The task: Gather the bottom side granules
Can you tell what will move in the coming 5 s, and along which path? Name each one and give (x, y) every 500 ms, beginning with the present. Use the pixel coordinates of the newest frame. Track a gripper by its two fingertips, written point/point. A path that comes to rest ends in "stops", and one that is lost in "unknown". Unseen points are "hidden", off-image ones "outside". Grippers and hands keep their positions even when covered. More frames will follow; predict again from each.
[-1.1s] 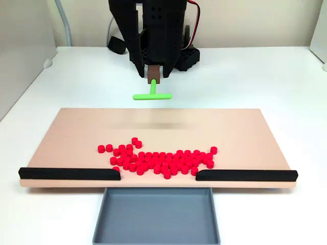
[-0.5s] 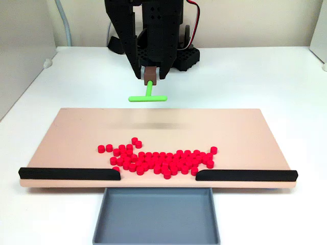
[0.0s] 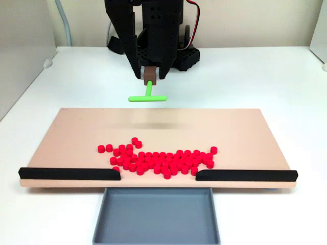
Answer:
green T-shaped pusher with brown handle: (149, 86) (148, 86) (147, 87) (139, 97) (129, 111) (127, 118) (125, 122) (125, 129) (126, 134) (137, 125) (151, 99)
red cylindrical granule: (135, 141) (135, 141) (135, 141) (135, 141) (135, 141) (135, 141) (135, 142) (134, 148) (136, 155) stops
red cylindrical granule: (138, 144) (138, 144) (138, 144) (138, 144) (138, 144) (138, 144) (139, 145) (140, 148) (144, 155) stops
red cylindrical granule: (109, 148) (109, 148) (109, 148) (109, 148) (109, 148) (109, 148) (109, 148) (109, 150) (105, 157) stops
red cylindrical granule: (122, 149) (122, 149) (122, 149) (122, 149) (122, 149) (122, 149) (122, 149) (121, 150) (119, 156) stops
red cylindrical granule: (129, 148) (129, 148) (129, 148) (129, 148) (129, 148) (129, 148) (129, 148) (128, 150) (126, 156) stops
gripper: (146, 81)/(153, 81) (143, 82)/(151, 82) (143, 82)/(150, 82) (138, 86)/(145, 86) (127, 108)/(134, 108) (123, 116)/(129, 116) (123, 121)/(129, 121) (123, 132)/(130, 131) (124, 139)/(131, 139) (135, 123)/(142, 122) (149, 81)/(156, 81)

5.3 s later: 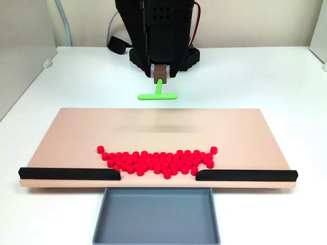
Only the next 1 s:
green T-shaped pusher with brown handle: (159, 84) (162, 90) (163, 90)

